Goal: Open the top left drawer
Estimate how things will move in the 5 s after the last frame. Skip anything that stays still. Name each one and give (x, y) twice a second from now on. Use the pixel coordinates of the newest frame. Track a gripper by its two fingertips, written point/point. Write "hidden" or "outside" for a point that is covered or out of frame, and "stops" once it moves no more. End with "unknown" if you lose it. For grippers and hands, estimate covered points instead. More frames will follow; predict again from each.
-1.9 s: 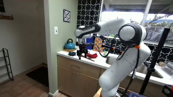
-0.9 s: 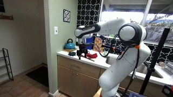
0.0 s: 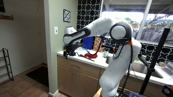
gripper: (72, 55)/(67, 59) (71, 55)/(66, 58) (72, 55)/(67, 59) (76, 62)/(71, 67) (77, 65)/(73, 70) (76, 66)/(72, 71) (77, 67)/(74, 71) stops

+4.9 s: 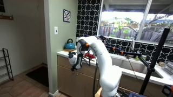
gripper: (77, 66)/(74, 70) (77, 67)/(74, 71) (77, 67)/(74, 71) (77, 67)/(74, 71) (76, 67)/(73, 71) (76, 68)/(73, 72) (75, 68)/(73, 72) (75, 68)/(72, 72) (75, 68)/(72, 72) (75, 68)/(72, 72) (74, 69)/(71, 74)

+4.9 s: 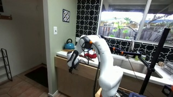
wooden drawer with metal handle: (77, 68) (75, 70) (74, 71) stops
gripper: (75, 69)/(72, 73) (72, 71)/(69, 76) (70, 73)/(66, 78) (69, 74)/(66, 79) (69, 74)/(66, 79) (69, 74)/(66, 79) (67, 70)/(64, 75) (69, 69)/(64, 74) (72, 65)/(67, 68) (76, 59)/(70, 61) (77, 56)/(70, 57)

